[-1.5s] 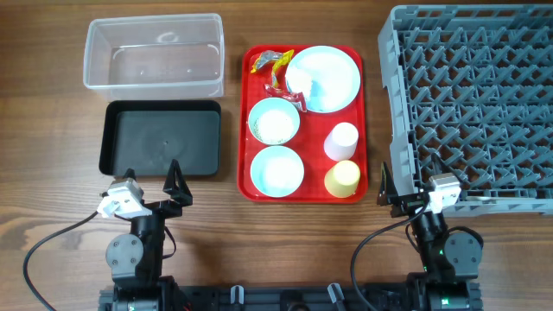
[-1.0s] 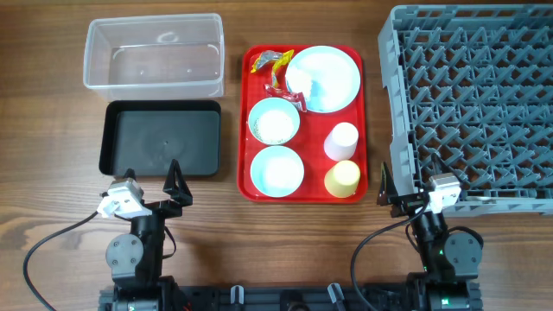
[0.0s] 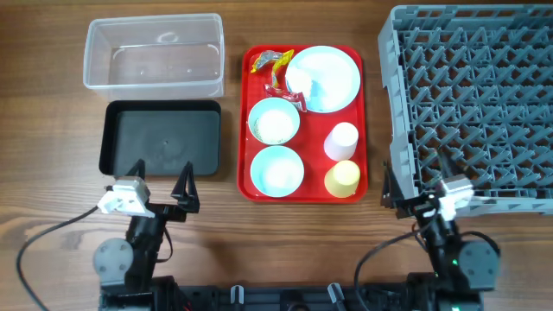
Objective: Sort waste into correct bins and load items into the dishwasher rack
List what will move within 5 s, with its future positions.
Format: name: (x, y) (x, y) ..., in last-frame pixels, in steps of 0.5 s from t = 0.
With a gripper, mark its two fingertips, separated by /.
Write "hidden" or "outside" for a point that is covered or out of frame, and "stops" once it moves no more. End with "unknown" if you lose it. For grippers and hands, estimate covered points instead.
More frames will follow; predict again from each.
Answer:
green bowl: (274, 121) (274, 121) (274, 121) hidden hidden hidden (203, 131) (194, 131) (194, 133) (194, 134) (190, 137)
white rice: (275, 126) (275, 126) (275, 126) hidden hidden hidden (203, 136) (196, 136) (194, 138) (193, 140) (189, 144)
robot's left gripper: (144, 160)/(188, 162) (141, 105)/(185, 94) (217, 85)/(257, 84) (295, 125)/(310, 129) (296, 122)/(296, 122) (283, 114)/(283, 114) (195, 112)/(195, 112) (174, 122)/(174, 122) (196, 140)/(220, 144) (204, 143)/(213, 145) (207, 141)/(209, 141)
robot's right gripper: (386, 160)/(436, 148) (374, 93)/(418, 81) (356, 100)/(392, 103) (361, 106)/(395, 109) stops

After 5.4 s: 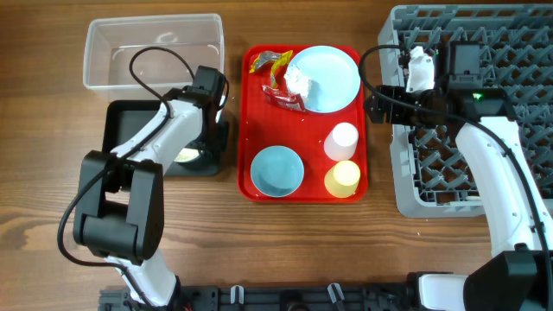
green bowl: (188, 140) (166, 138) (178, 127) (189, 111) (189, 111) (206, 107) (229, 113) (252, 118) (266, 122) stops
white rice: (187, 147) (163, 143) (169, 143) (177, 149) (179, 148) stops
robot's left gripper: (208, 144)/(208, 144) (185, 123)/(185, 123) (186, 117)/(186, 117) (187, 101)/(187, 101) (186, 99)/(186, 99) (207, 99)/(207, 99) (283, 115)/(283, 115) (280, 128)/(314, 145) (256, 56)/(292, 70) (284, 86)/(308, 99) (300, 85)/(300, 85)
robot's right gripper: (365, 105)/(398, 107) (365, 104)/(398, 107) (365, 102)/(398, 105) (365, 102)/(398, 105) (365, 102)/(399, 105) (365, 103)/(399, 105) (366, 104)/(399, 107) (366, 104)/(399, 107) (372, 113)/(406, 121) (377, 112)/(414, 121) (377, 112)/(414, 120)

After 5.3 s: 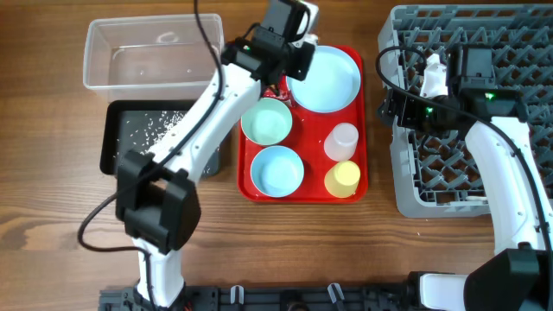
red wrapper: (272, 94) (272, 94) (272, 94) hidden hidden hidden (200, 58) stops
yellow wrapper: hidden (272, 64) (272, 64) hidden (272, 64) (272, 64) (272, 64) hidden hidden (257, 60) (247, 59)
robot's left gripper: (298, 51)/(298, 51) (151, 47)/(192, 38) (252, 75)/(282, 89) (267, 85)/(285, 96) (268, 44)/(268, 44) (181, 34)/(221, 40) (250, 51)/(284, 63) (270, 73)/(274, 74) (266, 50)/(275, 52) (244, 48)/(274, 56) (259, 60)/(260, 60)

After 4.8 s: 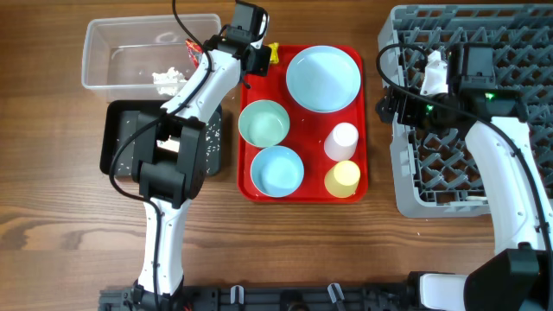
yellow wrapper: (264, 55) (212, 66) (159, 77) (137, 82) stops
pink cup: (341, 142) (341, 142) (341, 142) (341, 142) (341, 142) (341, 144) (342, 148) (342, 151) (342, 153) (342, 152) (348, 151)
yellow cup: (342, 179) (342, 179) (342, 179) (342, 179) (342, 179) (339, 179) (332, 179) (326, 180) stops
robot's left gripper: (254, 57)/(255, 58) (250, 31)/(250, 31) (133, 60)/(176, 52) (168, 87)/(215, 84) (142, 92)/(189, 77) (94, 95)/(138, 70) stops
robot's right gripper: (378, 107)/(415, 115) (378, 106)/(415, 114) (378, 104)/(415, 112) (365, 113)/(401, 117) (333, 120)/(376, 116) (330, 130)/(362, 127) (333, 140)/(356, 139) (326, 131)/(367, 129) (328, 153)/(367, 154) (326, 153)/(358, 155) (334, 158)/(363, 158)

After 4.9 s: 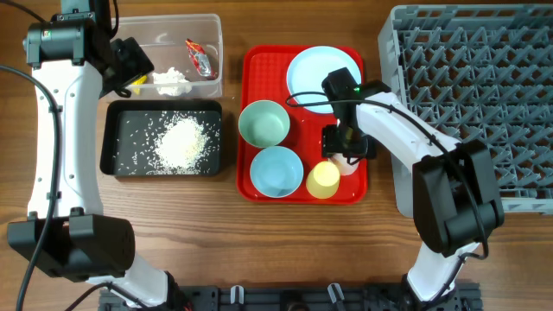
pink cup: (347, 157) (353, 128) (499, 126) (524, 147) (506, 152) stops
robot's right gripper: (331, 155)/(359, 156) (338, 123)/(369, 123) (484, 110)/(514, 129) (516, 133)/(544, 155) (503, 135)/(538, 168) (351, 106)/(396, 108) (303, 173)/(342, 168) (305, 181)/(338, 180) (307, 171)/(344, 171) (317, 172)/(348, 173) (319, 180)/(347, 181)

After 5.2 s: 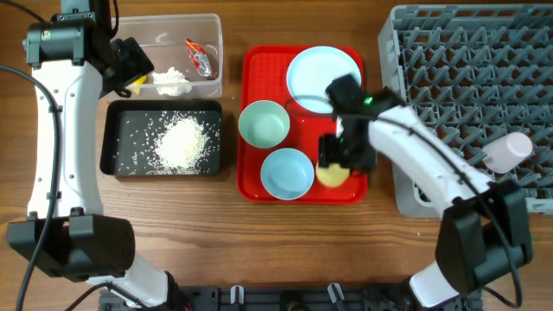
green bowl: (264, 124) (264, 124) (264, 124) (264, 124) (264, 124) (264, 124) (263, 126) (263, 130) (274, 121) (292, 107) hidden
yellow cup: (334, 169) (424, 160) (514, 151) (547, 152) (543, 158) stops
robot's right gripper: (323, 166)/(351, 168) (471, 101)/(497, 120) outside (549, 125)/outside (332, 76)/(372, 80) (287, 102)/(303, 101) (284, 117)/(303, 116) (286, 109)/(304, 108) (286, 120)/(286, 120) (398, 28)/(399, 28) outside

